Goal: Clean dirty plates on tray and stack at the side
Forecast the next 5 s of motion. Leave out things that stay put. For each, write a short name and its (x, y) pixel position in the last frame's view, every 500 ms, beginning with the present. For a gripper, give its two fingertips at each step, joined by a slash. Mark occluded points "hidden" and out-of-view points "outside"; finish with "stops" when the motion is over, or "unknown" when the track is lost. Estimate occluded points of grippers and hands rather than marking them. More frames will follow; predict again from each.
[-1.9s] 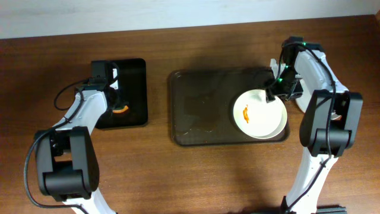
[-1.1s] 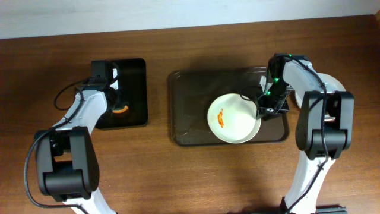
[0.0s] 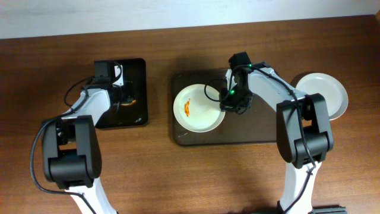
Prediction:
white plate with orange smear: (199, 108) (199, 108) (199, 108) (199, 108) (199, 108) (198, 108) (198, 108) (198, 108) (220, 94) (229, 82) (274, 90)
green and orange sponge: (127, 94) (125, 89) (122, 81) (122, 78) (195, 108) (196, 107) (197, 105) (192, 101) (148, 101) (116, 102) (116, 102)
robot's left gripper: (128, 94)/(128, 94) (105, 54)/(105, 54) (122, 80)/(122, 80) (123, 76)/(123, 76) (198, 107)/(198, 107) (192, 103)/(192, 103) (198, 105)/(198, 105) (175, 104)/(175, 104) (112, 97)/(112, 97) (116, 101)/(116, 101) (116, 101)/(116, 101)
robot's right gripper: (223, 112)/(223, 112) (223, 112)/(223, 112) (223, 112)/(223, 112) (223, 112)/(223, 112) (223, 112)/(223, 112) (223, 112)/(223, 112) (221, 112)/(222, 112) (221, 112)/(221, 112) (239, 91)/(239, 91) (233, 65)/(233, 65) (287, 76)/(288, 76)

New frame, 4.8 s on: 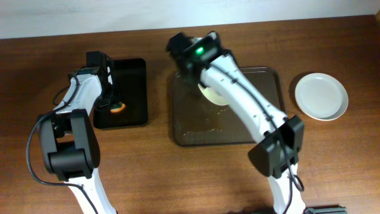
white plate with orange smear: (217, 82) (358, 103) (326, 98) (321, 96) stops
green and orange sponge: (116, 102) (116, 102) (118, 100) (124, 93) stops
robot's left gripper: (116, 101)/(116, 101) (116, 101)/(116, 101) (117, 101)/(117, 101) (118, 92)/(135, 90) (110, 109)/(139, 105) (102, 130)/(136, 134) stops
robot's right gripper: (236, 68)/(236, 68) outside (345, 114)/(349, 118) (255, 87)/(273, 93) (249, 116)/(271, 114) (253, 141)/(283, 135) (254, 142)/(284, 136) (249, 138)/(278, 126) (256, 129)/(287, 121) (264, 127)/(296, 122) (264, 129)/(295, 125)

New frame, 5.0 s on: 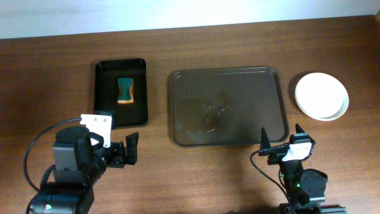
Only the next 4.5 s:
robot's left gripper: (102, 132)/(136, 135) (94, 142)/(129, 143) (98, 143)/(132, 145) (91, 134)/(126, 134) (92, 141)/(125, 139) (88, 142)/(122, 139) stops

